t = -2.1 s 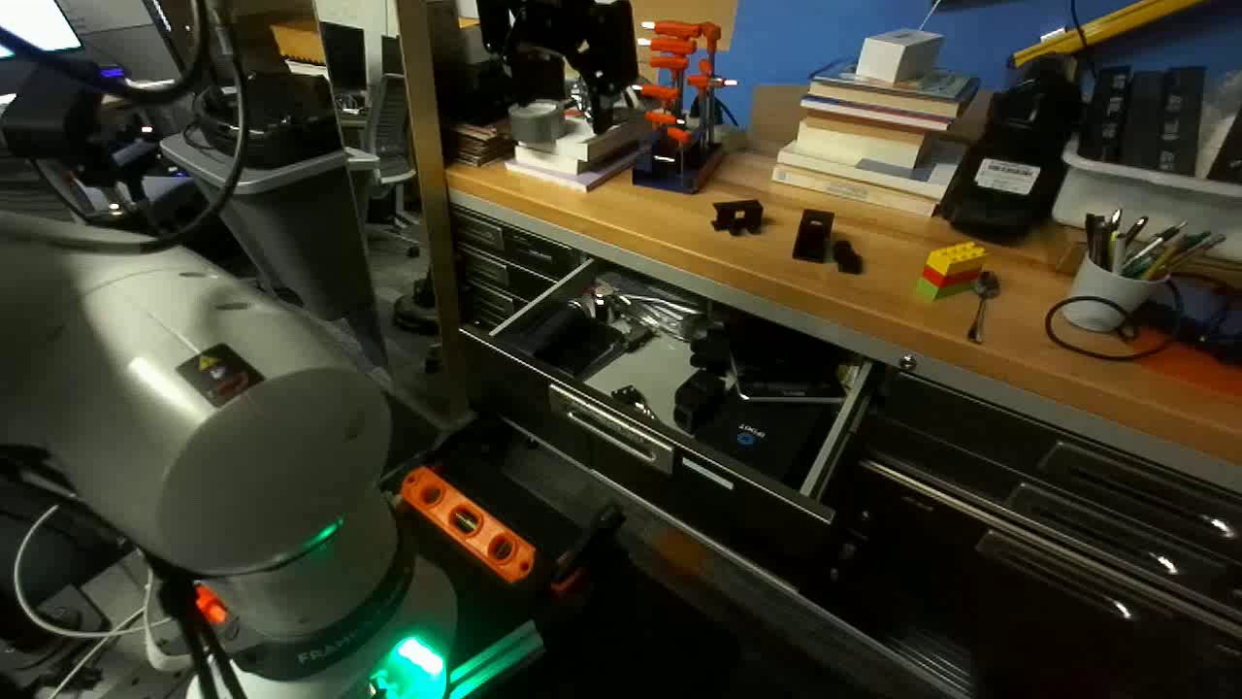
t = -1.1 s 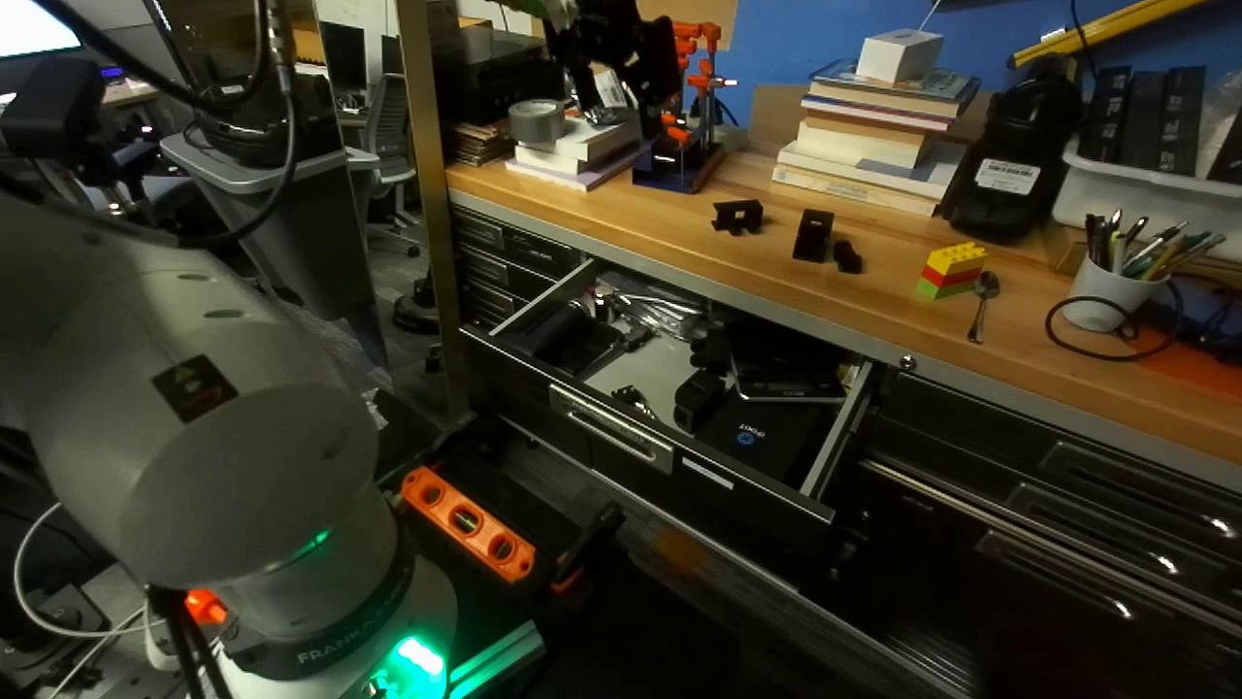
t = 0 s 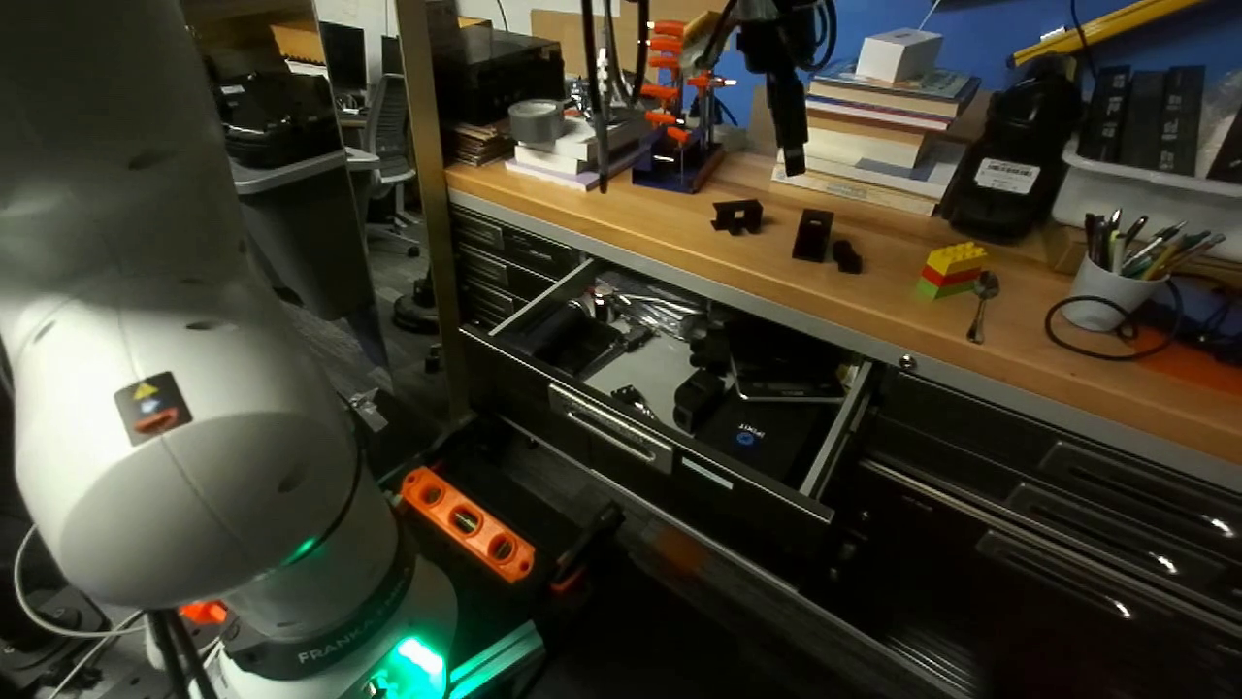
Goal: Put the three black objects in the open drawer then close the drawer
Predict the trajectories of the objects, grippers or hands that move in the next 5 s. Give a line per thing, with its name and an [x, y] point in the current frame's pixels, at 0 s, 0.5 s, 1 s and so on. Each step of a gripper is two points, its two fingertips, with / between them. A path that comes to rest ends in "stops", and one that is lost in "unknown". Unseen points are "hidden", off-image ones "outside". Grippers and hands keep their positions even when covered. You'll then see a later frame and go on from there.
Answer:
small black clip: [846, 256] [846, 256] [846, 256] [846, 256] [846, 256] [847, 256] [848, 256] [838, 260] [803, 271] [732, 298] [681, 331]
gripper: [798, 173]/[788, 146] [820, 204]/[831, 177] [825, 227]/[848, 201] [820, 256]/[843, 230] [838, 265]/[859, 238] [844, 256]/[859, 235] [847, 253]/[852, 244] [842, 254]/[846, 245] [806, 268]/[809, 258] [733, 292]/[736, 282] [656, 328]/[659, 318]

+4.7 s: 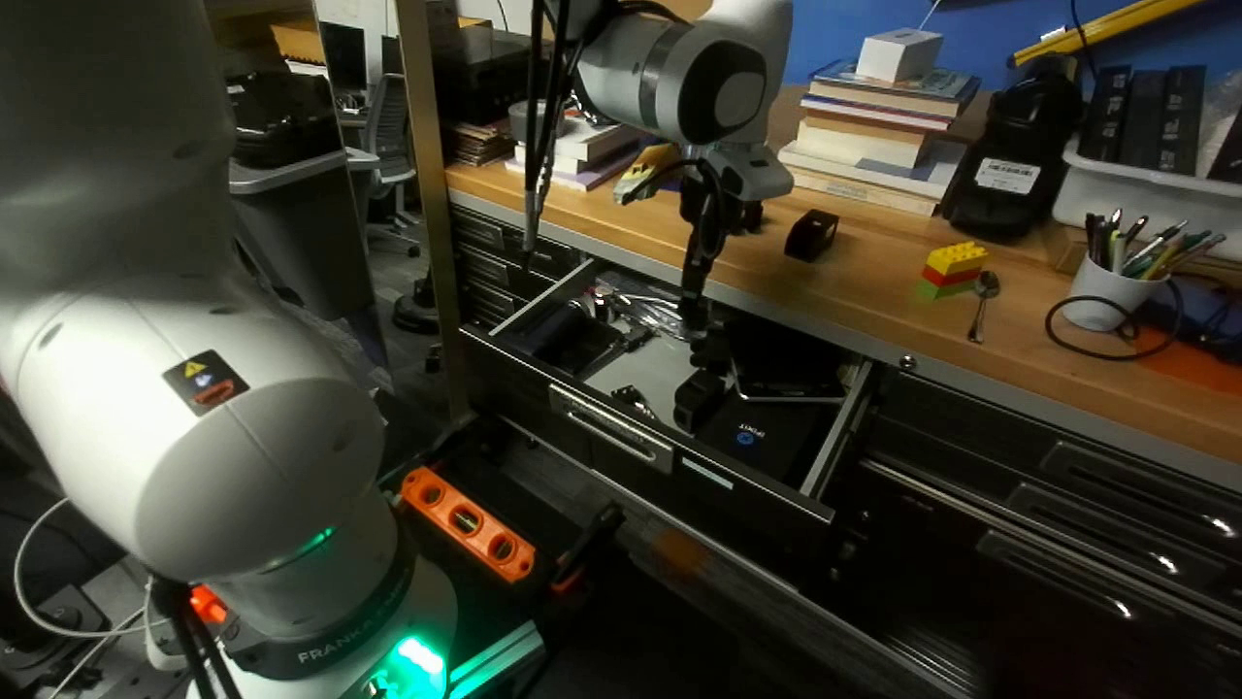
small black clip: [693, 315] [670, 345] [647, 375] [654, 390] stops
black rectangular block: [811, 235] [811, 235] [811, 235] [811, 235] [811, 235] [811, 235] [811, 235] [811, 235] [814, 237] [801, 241] [754, 247]
gripper: [692, 309]/[696, 299] [636, 345]/[640, 334] [637, 372]/[641, 359] [650, 396]/[657, 369] [672, 365]/[672, 324] [733, 252]/[711, 219] [784, 196]/[740, 174] [823, 223]/[771, 208] [850, 243]/[795, 230] [834, 250]/[805, 243] [796, 254]/[768, 247]

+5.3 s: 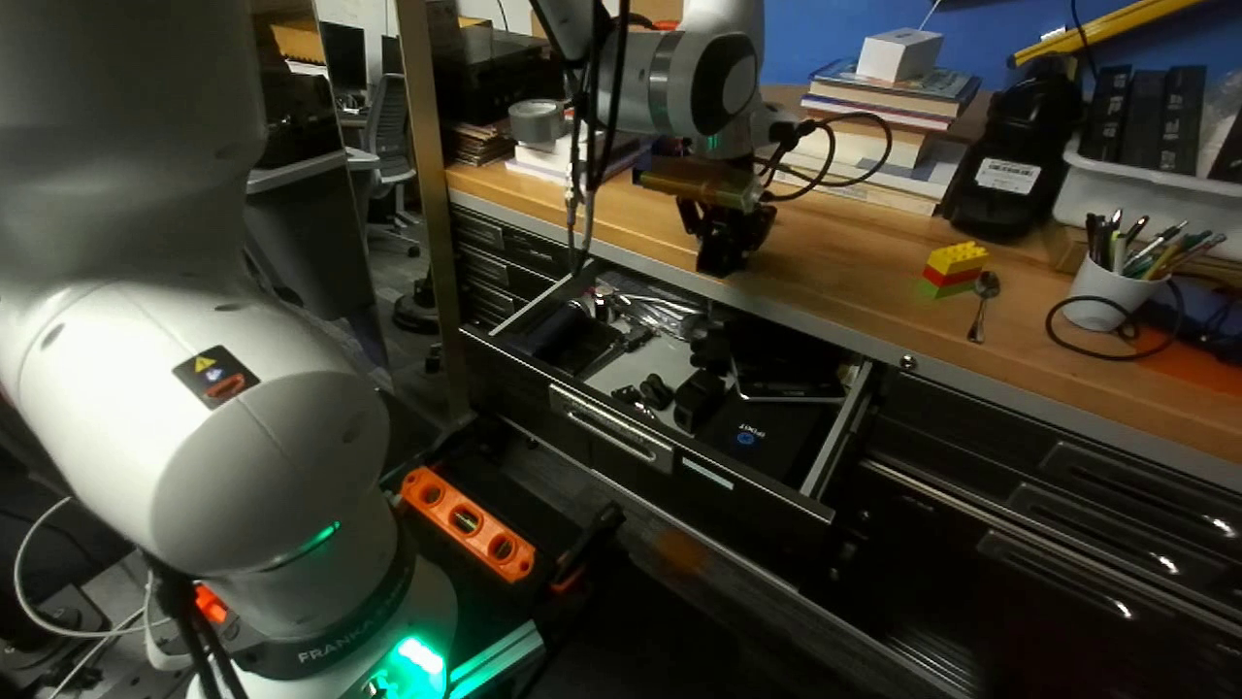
black rectangular block: [722, 250] [659, 278] [621, 309] [620, 341] [617, 360] stops
gripper: [739, 267]/[711, 260] [660, 297]/[633, 287] [632, 315]/[608, 304] [630, 354]/[608, 341] [626, 368]/[604, 352] [655, 336]/[619, 309] [683, 235]/[648, 208] [707, 197]/[678, 172] [723, 209]/[703, 184] [752, 217]/[734, 191] [755, 221]/[738, 197]

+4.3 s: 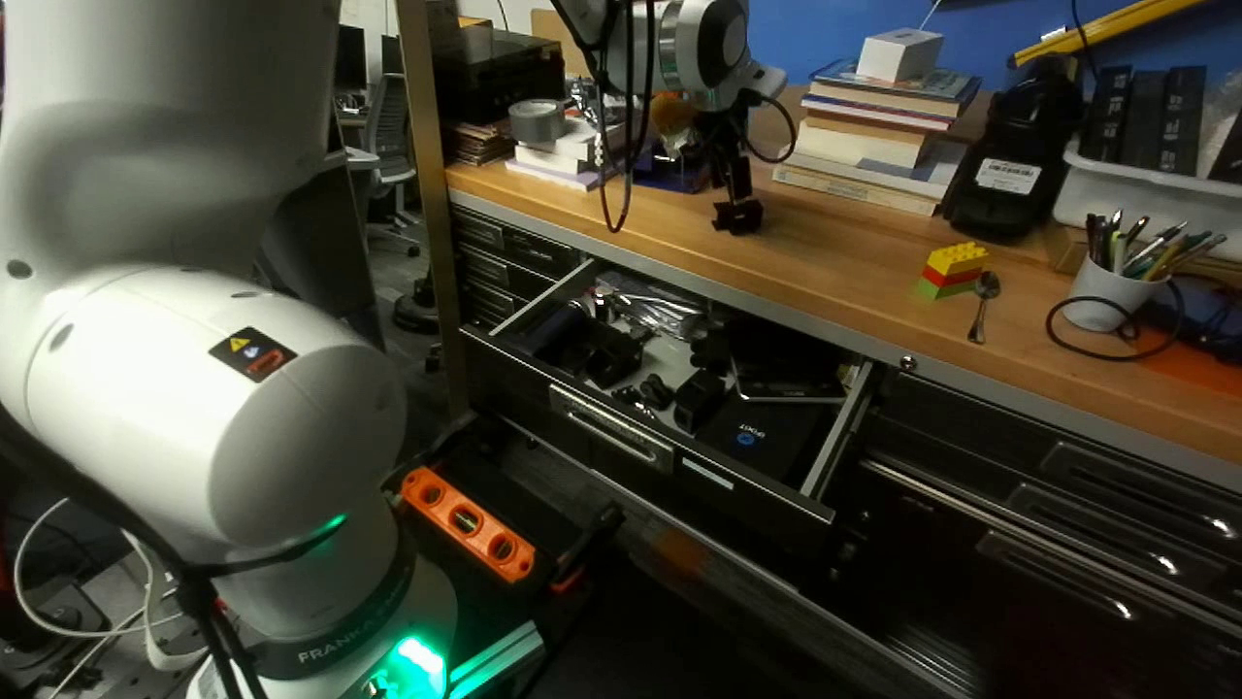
black bracket: [737, 216] [736, 216] [735, 217] [733, 217] [731, 213] [728, 215] [720, 241] [708, 273] [678, 319] [665, 323] [661, 331]
gripper: [739, 213]/[721, 188] [757, 220]/[740, 196] [751, 220]/[735, 197] [734, 230]/[720, 205] [733, 230]/[722, 210] [733, 221]/[727, 212] [735, 244]/[725, 235] [712, 283]/[699, 275] [672, 329]/[654, 321] [641, 337]/[621, 331] [671, 332]/[651, 328]

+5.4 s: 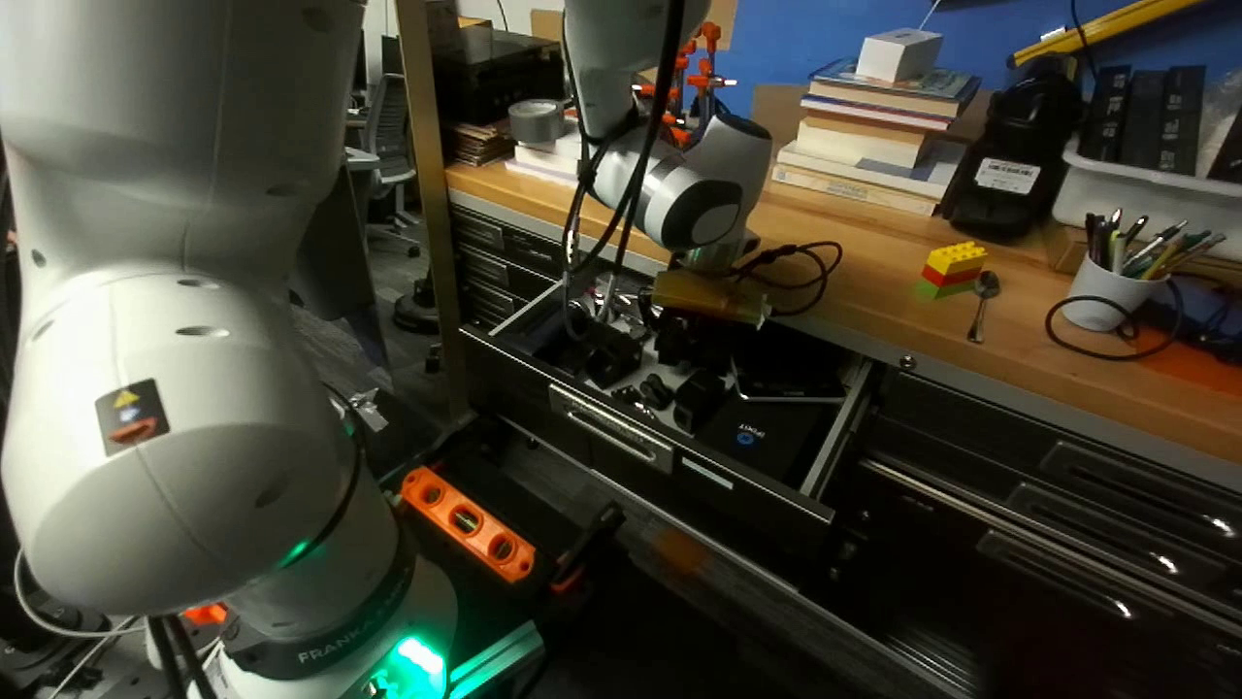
black drawer with silver handle: [666, 396] [666, 396] [666, 396] [666, 396] [666, 396] [666, 396] [666, 396] [670, 391] [684, 374] [701, 355] [706, 350]
gripper: [677, 351]/[657, 347] [696, 349]/[652, 336] [712, 320]/[661, 295] [719, 356]/[674, 323] [686, 406]/[663, 367] [625, 434]/[636, 396] [612, 435]/[643, 398] [612, 432]/[653, 397] [616, 386]/[649, 351] [622, 349]/[648, 314] [656, 336]/[674, 297]

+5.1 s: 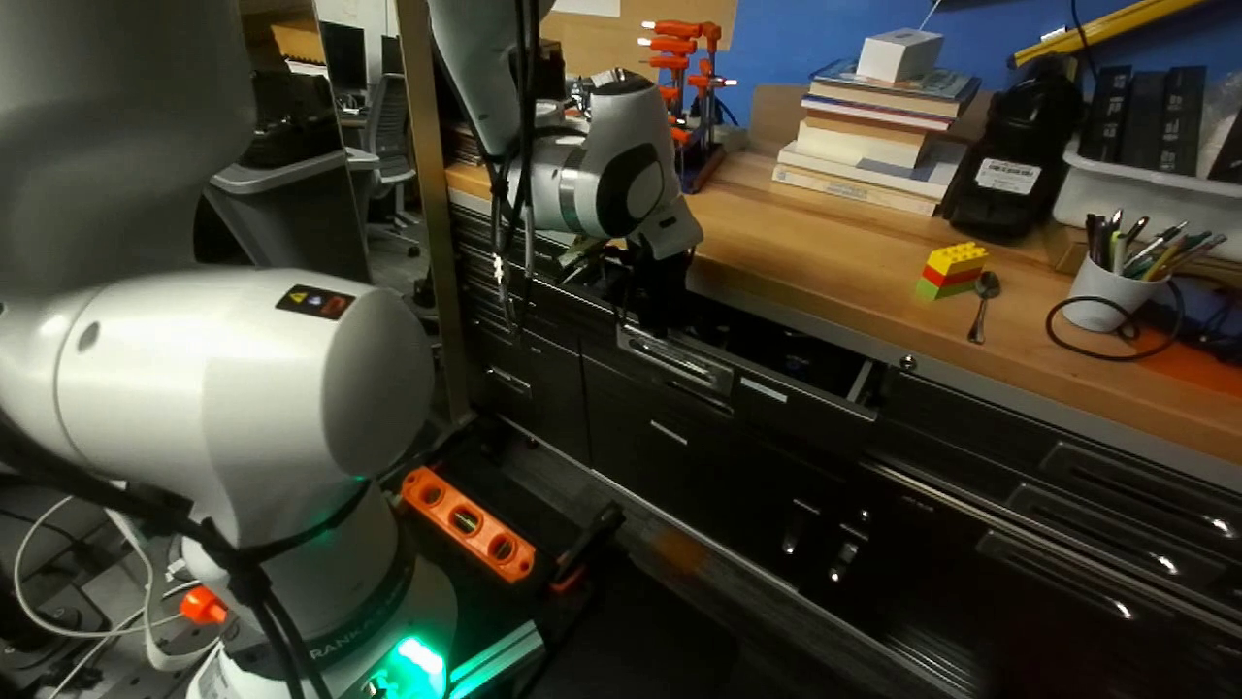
gripper: [661, 335]/[678, 297] [656, 351]/[664, 323] [617, 390]/[624, 364] [599, 417]/[608, 392] [605, 400]/[617, 375] [608, 368]/[630, 338] [599, 362]/[623, 332] [613, 372]/[631, 340] [637, 386]/[642, 359] [673, 322]/[652, 301] [688, 226]/[636, 211]

